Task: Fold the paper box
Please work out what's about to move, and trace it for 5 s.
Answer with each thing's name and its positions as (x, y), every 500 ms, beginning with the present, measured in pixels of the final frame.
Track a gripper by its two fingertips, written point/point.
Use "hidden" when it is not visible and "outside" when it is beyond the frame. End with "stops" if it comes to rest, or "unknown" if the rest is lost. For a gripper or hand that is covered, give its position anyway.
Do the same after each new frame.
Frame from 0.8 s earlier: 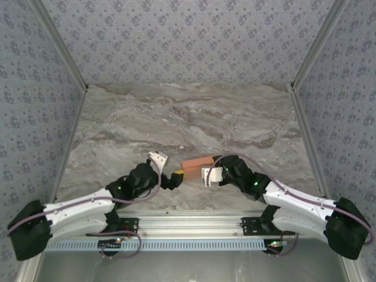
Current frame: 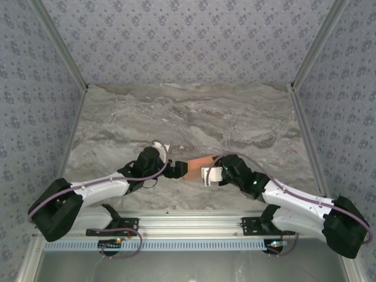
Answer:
orange paper box: (199, 167) (200, 164) (200, 163) (201, 162) (201, 162) (201, 161) (201, 161) (202, 162) (200, 162) (196, 161) (195, 160)
robot's left gripper: (171, 162)/(187, 165) (171, 158)/(187, 161) (171, 157)/(187, 160) (172, 156)/(187, 159) (172, 155)/(188, 159) (169, 156)/(185, 162) (170, 155)/(186, 160) (171, 155)/(187, 160) (169, 155)/(185, 160) (130, 135)/(148, 130) (108, 137)/(128, 128)
robot's right gripper: (212, 168)/(213, 161) (211, 162)/(216, 148) (206, 141)/(214, 134) (206, 145)/(213, 136) (206, 146)/(212, 137) (206, 145)/(211, 137) (205, 144)/(211, 134) (194, 152)/(193, 135) (202, 166)/(199, 155) (195, 172)/(194, 157) (195, 166)/(199, 141)

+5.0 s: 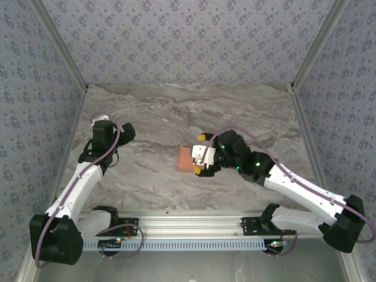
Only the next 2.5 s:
robot's left gripper: (109, 137)/(128, 128) (107, 140)/(129, 141) (116, 141)/(136, 143) (110, 134)/(130, 134) stops
robot's right gripper: (195, 166)/(199, 141) (238, 129)/(261, 119) (246, 146)/(267, 144) (253, 133)/(274, 134) (250, 133)/(270, 134) (250, 134)/(270, 135)

